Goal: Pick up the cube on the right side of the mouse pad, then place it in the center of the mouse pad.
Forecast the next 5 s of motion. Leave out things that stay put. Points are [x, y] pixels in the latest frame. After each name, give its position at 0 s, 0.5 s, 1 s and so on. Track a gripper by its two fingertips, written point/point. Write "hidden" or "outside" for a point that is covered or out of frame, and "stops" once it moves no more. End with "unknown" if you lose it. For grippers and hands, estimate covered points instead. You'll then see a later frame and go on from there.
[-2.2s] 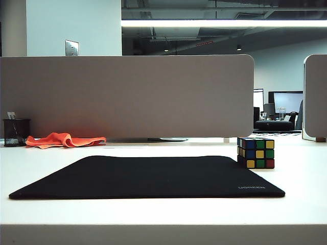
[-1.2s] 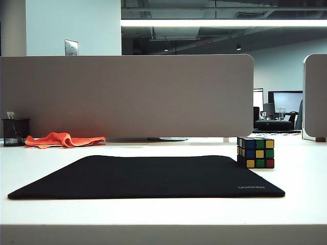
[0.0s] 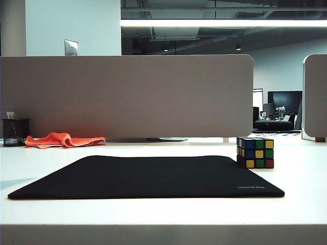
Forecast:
Rubik's cube: [256, 153] [256, 153] [256, 153] [256, 153] [256, 153] [256, 153] [256, 153] [256, 151] [253, 137] [209, 68] [173, 115]
robot's left gripper: outside [51, 10]/[53, 9] [50, 14]/outside [55, 12]/outside [54, 13]/outside [53, 16]/outside [53, 16]/outside [53, 16]/outside [53, 16]/outside [52, 17]/outside [52, 19]/outside
robot's right gripper: outside outside [292, 30]/[319, 35] [256, 51]/[296, 59] [247, 93]/[286, 97] [245, 132]/[283, 132] [239, 143]/[276, 144] [243, 144]/[268, 145] [242, 129]/[267, 131] [198, 48]/[222, 55] [159, 121]/[183, 123]

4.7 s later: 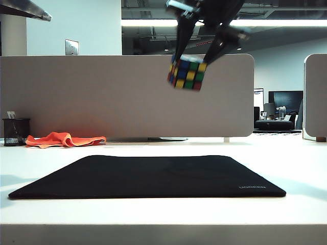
Rubik's cube: [187, 73] [166, 137] [166, 148] [167, 152] stops
robot's left gripper: [52, 18]/outside [52, 19]/outside [52, 19]/outside [57, 11]/[60, 8] [26, 8]/[28, 7] [5, 28]/[7, 27] outside outside outside outside outside
robot's right gripper: [177, 62]/[201, 68] [153, 130]/[178, 132] [148, 131]/[178, 133] [221, 36]/[221, 37] [277, 19]/[278, 19] [324, 16]/[324, 17] outside outside outside outside outside

